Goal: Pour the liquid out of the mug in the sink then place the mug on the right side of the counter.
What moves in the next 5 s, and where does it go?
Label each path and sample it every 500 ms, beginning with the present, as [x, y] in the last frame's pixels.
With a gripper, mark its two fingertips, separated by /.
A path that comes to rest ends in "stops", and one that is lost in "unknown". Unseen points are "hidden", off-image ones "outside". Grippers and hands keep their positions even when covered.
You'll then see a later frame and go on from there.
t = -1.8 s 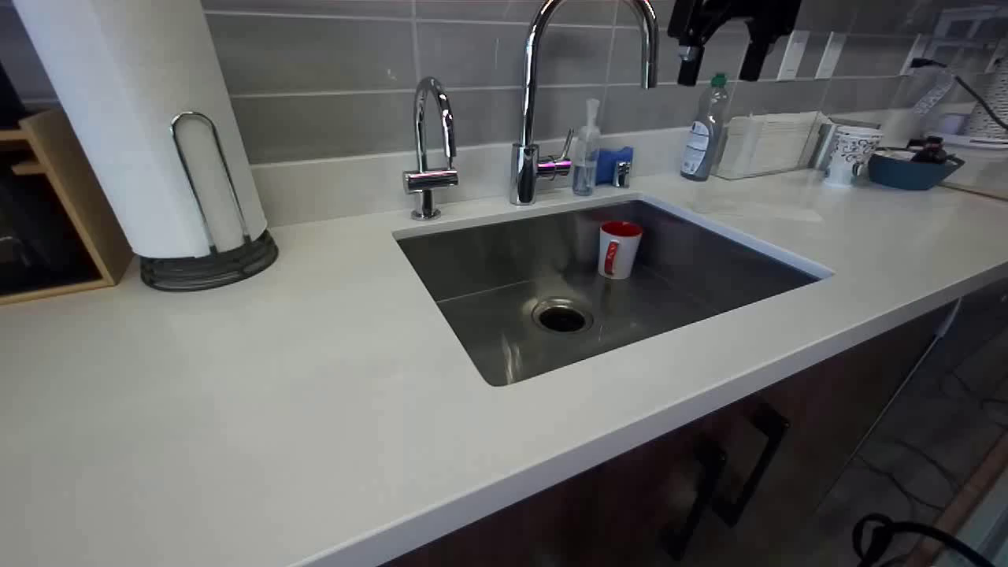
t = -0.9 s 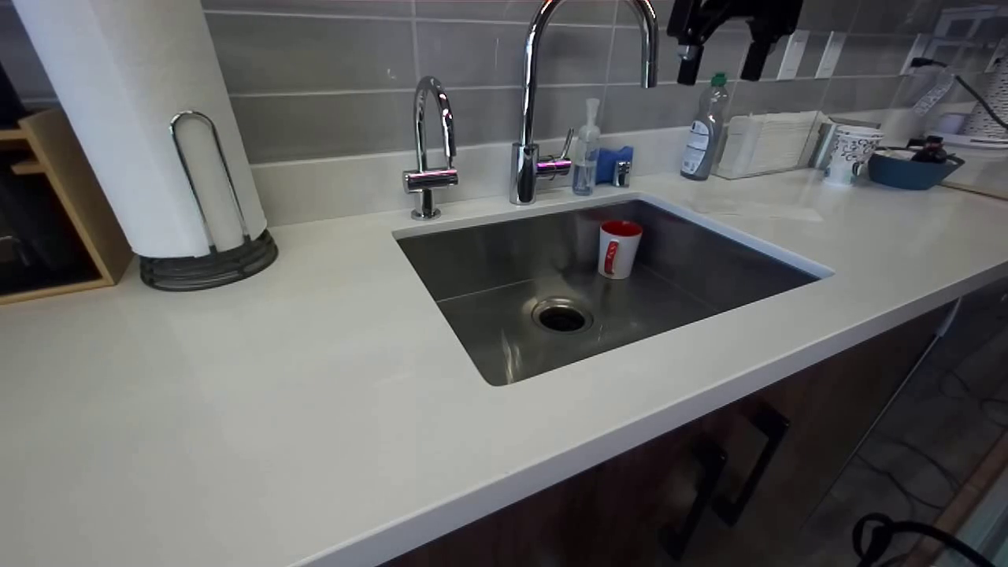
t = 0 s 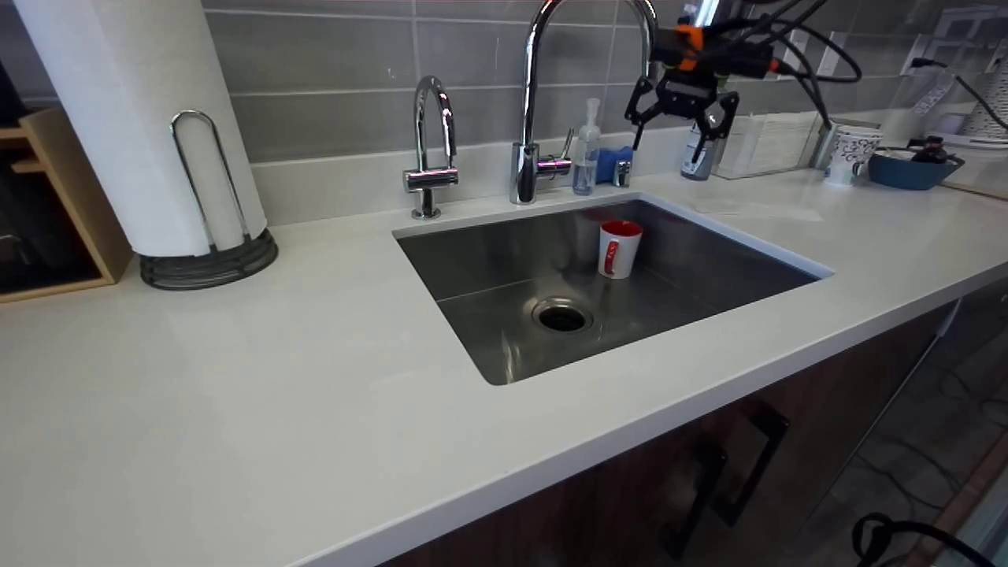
gripper: [691, 161]/[637, 149] [676, 217]/[631, 201] [665, 228]/[622, 213] [663, 237]/[619, 223] [646, 253]/[604, 242] [635, 263]/[595, 253] [621, 268]/[596, 262] [612, 271]/[604, 269] stops

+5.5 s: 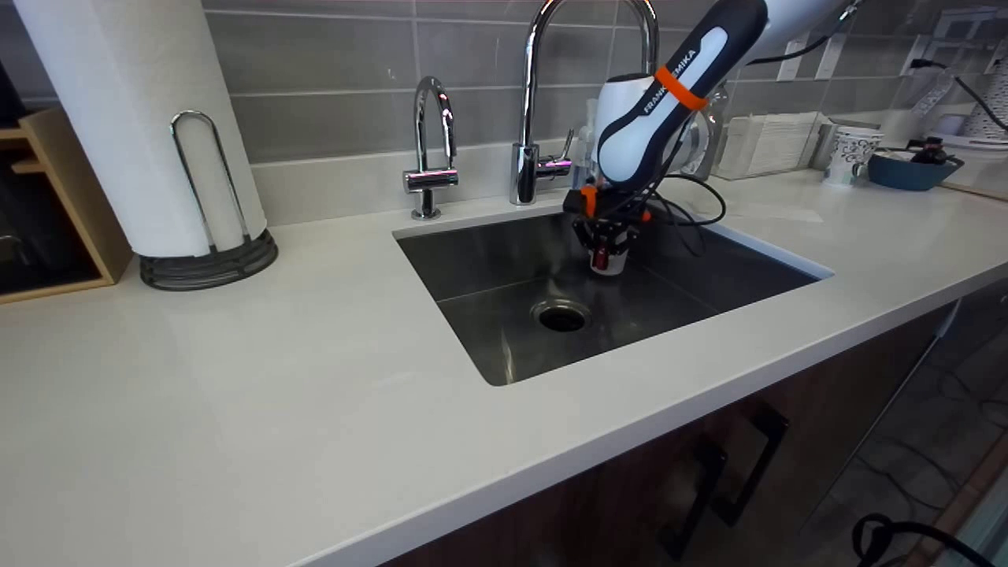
white mug with red handle: [610, 247] [607, 254] [601, 263] [601, 256] [601, 249] [594, 248] [581, 247] [569, 242] [558, 237] [543, 225] [539, 219]
gripper: [605, 266]/[596, 264] [603, 271]/[594, 269] [600, 283]/[590, 282] [603, 262]/[592, 260] [610, 247]/[598, 243] [604, 240]/[593, 236] [591, 240]/[580, 235] [583, 235]/[572, 229] [578, 228]/[568, 221] [560, 211]/[551, 203] [560, 202]/[550, 193]

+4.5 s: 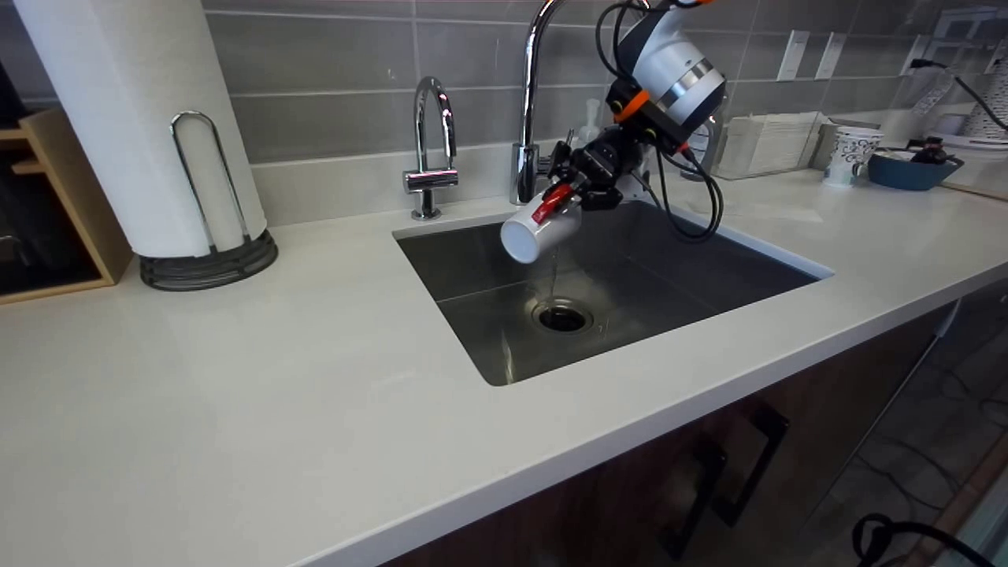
white mug with red handle: [542, 224] [538, 218] [532, 211] [540, 193] [539, 195] [533, 211] [534, 238] [551, 252] [571, 247] [595, 239] [612, 211]
gripper: [560, 210]/[550, 202] [559, 201]/[550, 192] [552, 190]/[543, 180] [572, 170]/[564, 159] [576, 166]/[568, 155] [562, 191]/[554, 180] [545, 235]/[537, 226] [560, 256]/[550, 250] [575, 261]/[565, 256] [596, 254]/[585, 251] [611, 232]/[600, 229]

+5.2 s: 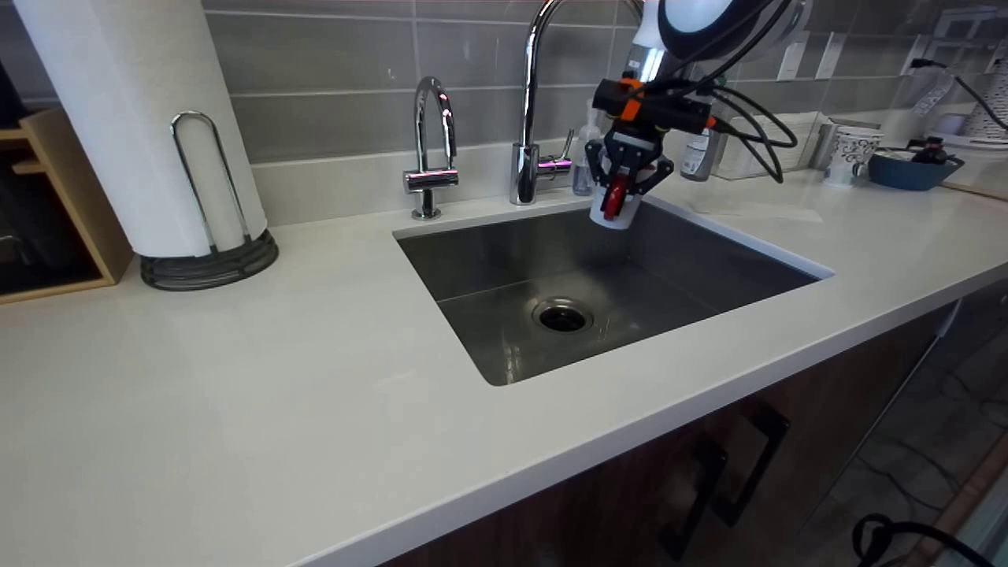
white mug with red handle: [617, 197] [673, 152] [734, 146] [740, 152] [752, 170] [763, 178] [765, 178] [762, 181] [758, 183] stops
gripper: [615, 213]/[605, 210] [667, 161]/[657, 157] [725, 155]/[716, 151] [729, 157]/[719, 152] [742, 182]/[732, 178] [753, 187]/[742, 183] [755, 186]/[745, 183] [751, 192]/[742, 189] [749, 196]/[739, 193] [745, 195]/[736, 192] [750, 195]/[720, 186]

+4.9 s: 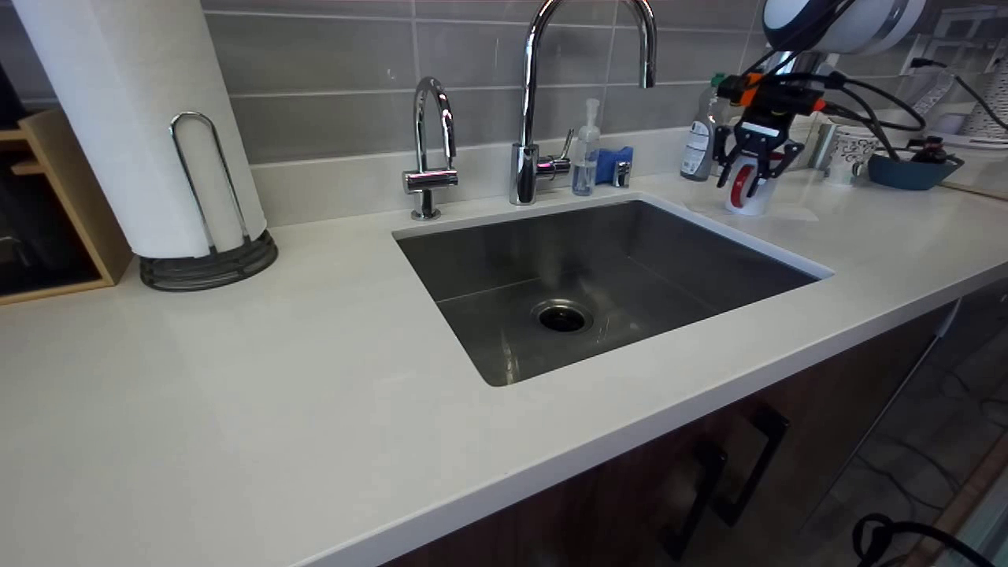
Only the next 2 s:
gripper: [749, 196]/[723, 187] [752, 191]/[705, 176] [743, 173]/[689, 161] [831, 106]/[768, 106] [928, 17]/[876, 21]

